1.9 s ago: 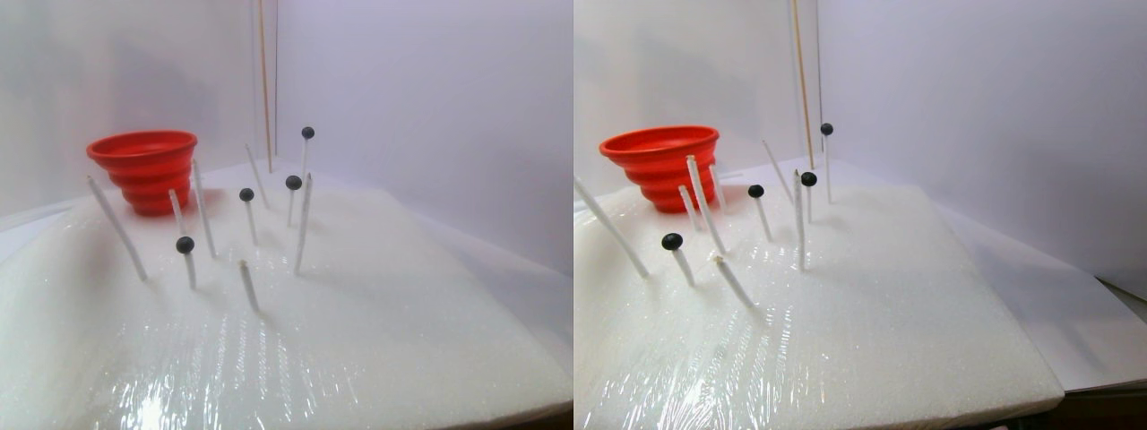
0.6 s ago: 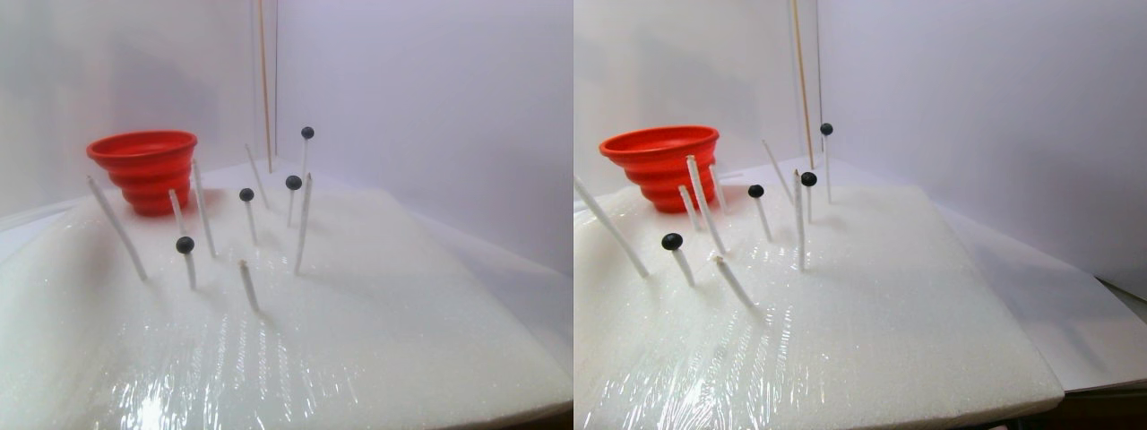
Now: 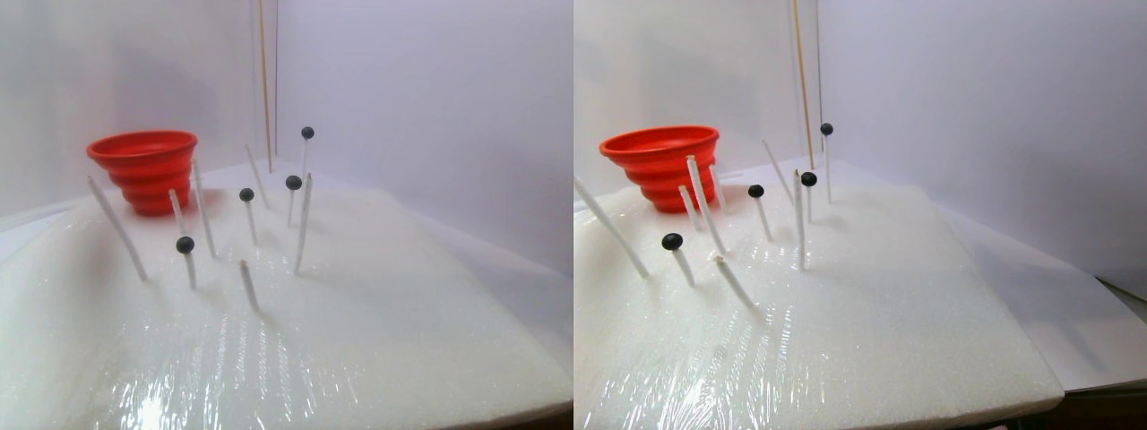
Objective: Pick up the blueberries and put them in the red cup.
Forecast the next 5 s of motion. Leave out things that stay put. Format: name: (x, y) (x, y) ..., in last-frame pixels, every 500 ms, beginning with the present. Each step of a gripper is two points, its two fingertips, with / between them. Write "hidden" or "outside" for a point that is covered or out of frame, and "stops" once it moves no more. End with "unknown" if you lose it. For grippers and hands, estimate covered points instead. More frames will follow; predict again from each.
black gripper with red fingertips: outside outside outside outside outside (262, 38)/(303, 36) (259, 73)/(299, 72) (252, 101)/(291, 100) (244, 129)/(283, 129) (239, 150)/(277, 150) (241, 167)/(277, 167)

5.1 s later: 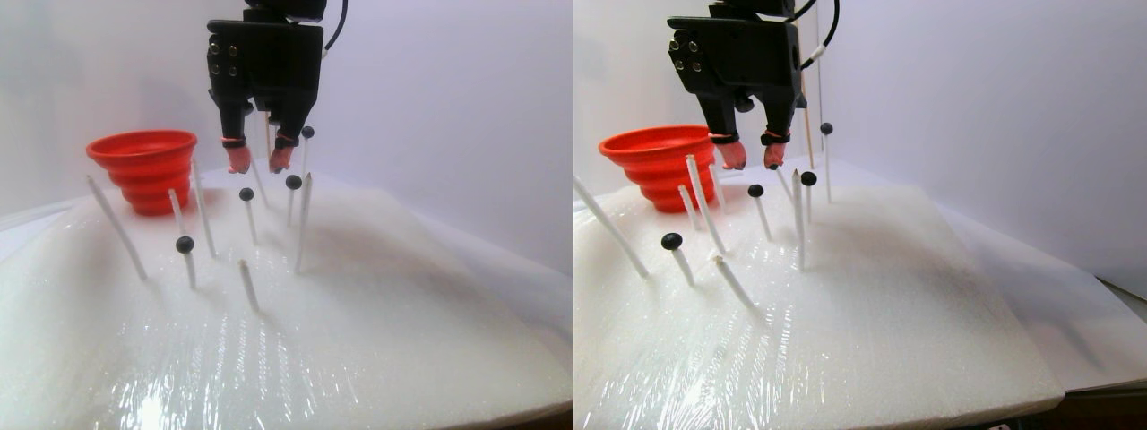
blueberry: (246, 195) (246, 195) (246, 195) (246, 195) (246, 195) (246, 195) (244, 195) (244, 193) (243, 184) (235, 163) (217, 147)
black gripper with red fingertips: (242, 170)/(278, 170) (233, 179)/(269, 179) (232, 184)/(266, 184) (230, 189)/(264, 188) (229, 194)/(261, 192) (226, 198)/(260, 196) (228, 198)/(257, 196) (232, 196)/(256, 195) (232, 187)/(256, 186) (222, 167)/(249, 165) (203, 150)/(231, 149)

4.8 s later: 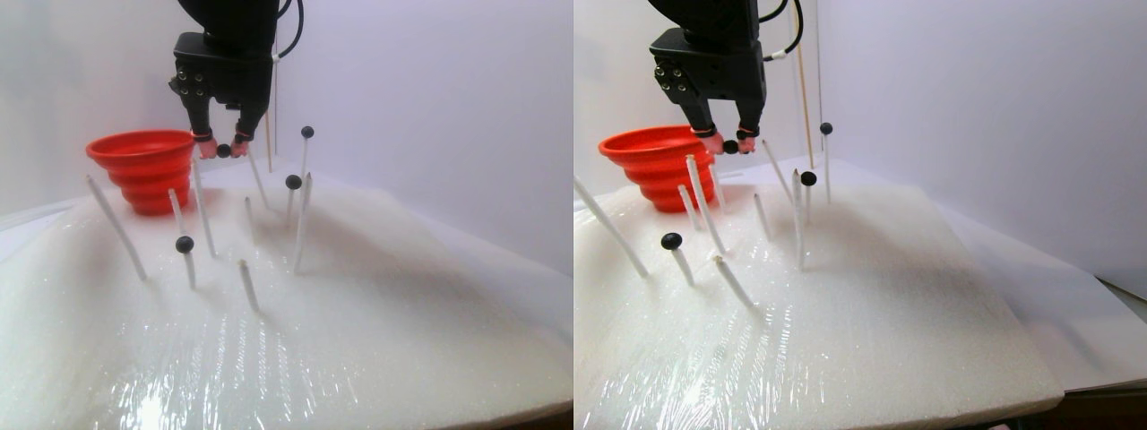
black gripper with red fingertips: (210, 154)/(238, 152) (192, 145)/(220, 145) (176, 140)/(207, 141) (160, 134)/(193, 137) (143, 129)/(179, 133) (150, 125)/(186, 128) (171, 118)/(205, 120) (191, 117)/(225, 118) (211, 116)/(246, 116) (235, 116)/(271, 116) (257, 114)/(293, 113)

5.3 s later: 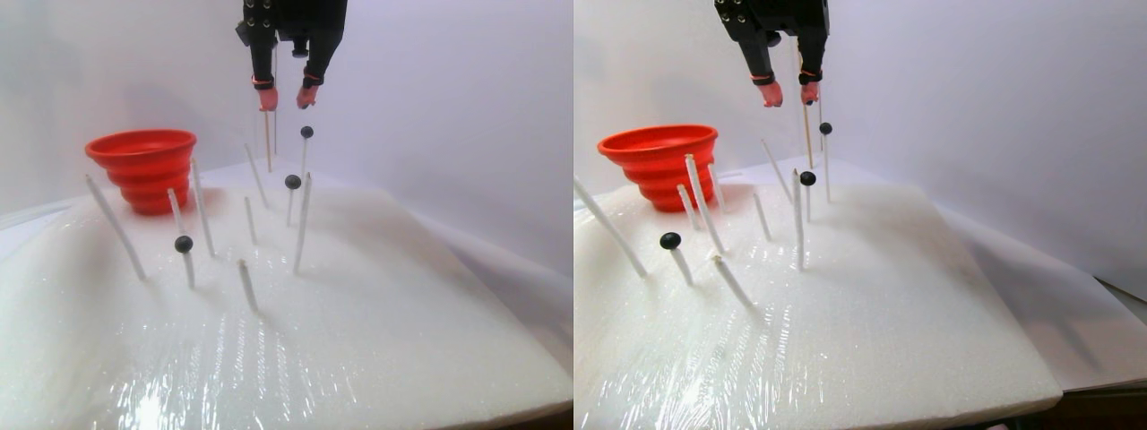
black gripper with red fingertips: (269, 109)/(305, 107) (277, 117)/(312, 116) (285, 125)/(319, 124) (287, 133)/(319, 133) (292, 138)/(324, 136) (293, 137)/(323, 137) (294, 137)/(322, 138) (292, 139)/(319, 139) (294, 139)/(317, 139) (289, 138)/(313, 138) (283, 124)/(306, 124)

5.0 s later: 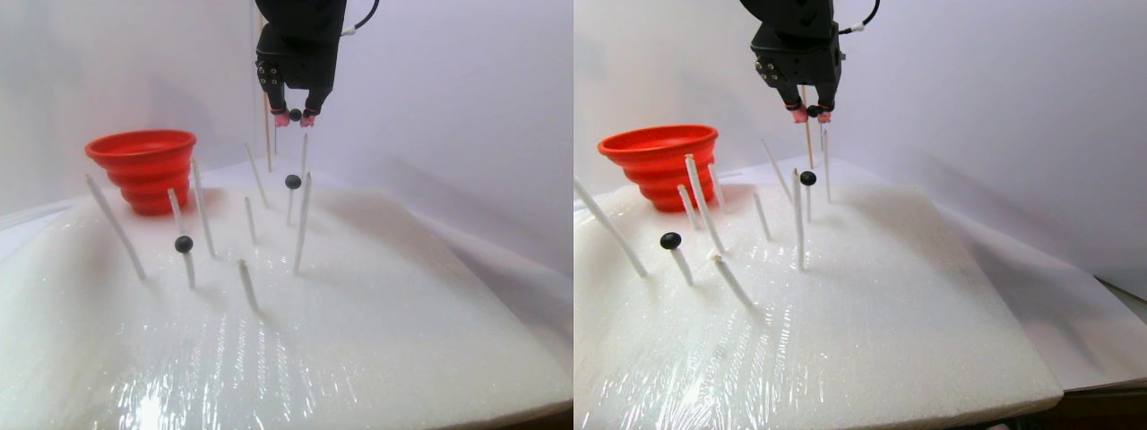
blueberry: (294, 115) (267, 114) (234, 116) (199, 115) (174, 106) (156, 118) (156, 125) hidden hidden hidden hidden
black gripper with red fingertips: (283, 124)/(306, 124) (256, 122)/(280, 123) (222, 123)/(247, 125) (186, 122)/(213, 125) (161, 113)/(188, 118) (142, 127)/(170, 131) (142, 133)/(170, 136) (133, 129)/(172, 134) (146, 126)/(183, 130) (160, 122)/(195, 126) (176, 112)/(210, 116)

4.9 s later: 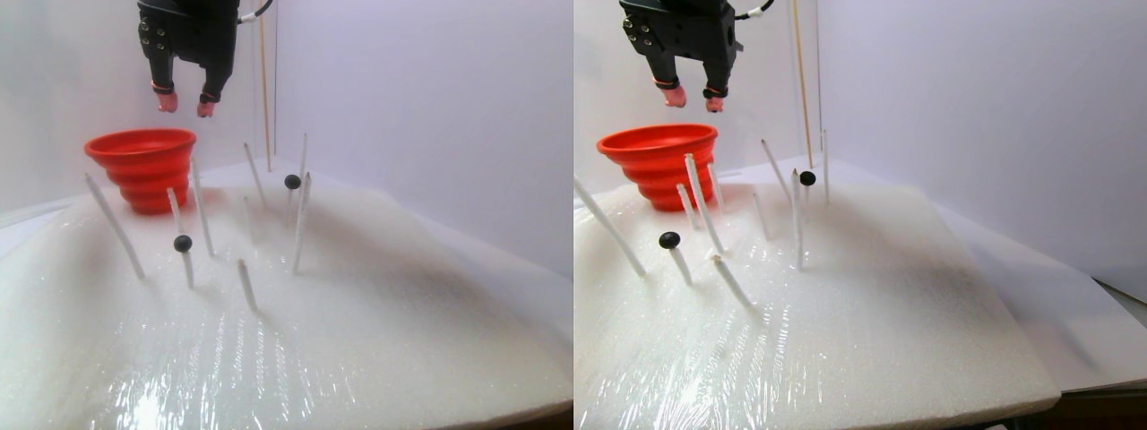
black gripper with red fingertips: (170, 109)/(204, 115) (192, 118)/(227, 120) (214, 125)/(250, 126) (238, 130)/(273, 129) (254, 134)/(291, 132) (266, 150)/(302, 148) (273, 166)/(309, 165) (278, 173)/(312, 173) (276, 178)/(312, 178) stops

